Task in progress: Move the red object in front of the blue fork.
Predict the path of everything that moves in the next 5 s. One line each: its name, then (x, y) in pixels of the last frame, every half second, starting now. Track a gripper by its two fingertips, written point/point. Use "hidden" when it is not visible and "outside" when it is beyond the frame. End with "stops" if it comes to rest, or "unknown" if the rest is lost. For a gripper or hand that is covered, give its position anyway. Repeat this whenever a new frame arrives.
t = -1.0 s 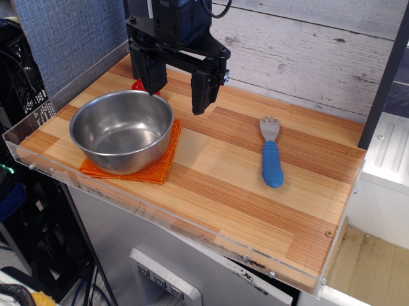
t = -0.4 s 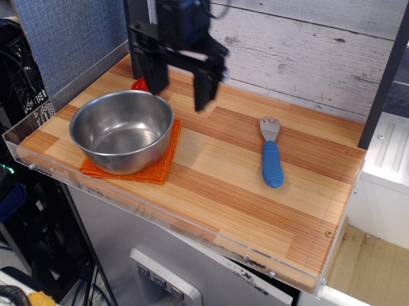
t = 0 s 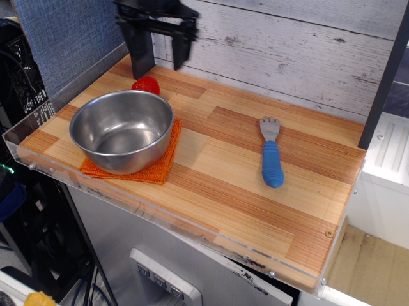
red strawberry: (146, 91) (146, 91) (146, 91) (145, 90) (142, 90) (135, 80) (128, 71) (145, 85) (212, 129) (238, 181) (249, 200)
black robot gripper: (136, 59)/(178, 69) (124, 65)/(163, 73) (118, 75)/(155, 83) (119, 89)/(156, 96) (121, 97)/(158, 104) (115, 90)/(151, 96) (109, 84)/(145, 89) (125, 96)/(162, 105) (188, 133)/(226, 154) (211, 181)/(246, 209) (222, 201)/(254, 227)

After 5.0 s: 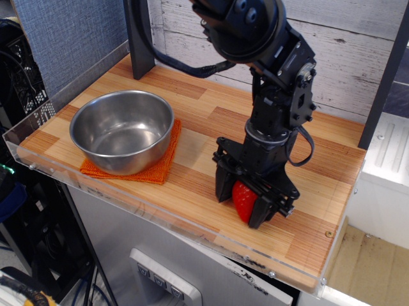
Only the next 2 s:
black robot gripper: (222, 201)/(254, 227) (225, 195)/(261, 224) (221, 187)/(259, 220) (194, 156)/(234, 184) (169, 125)/(215, 147)

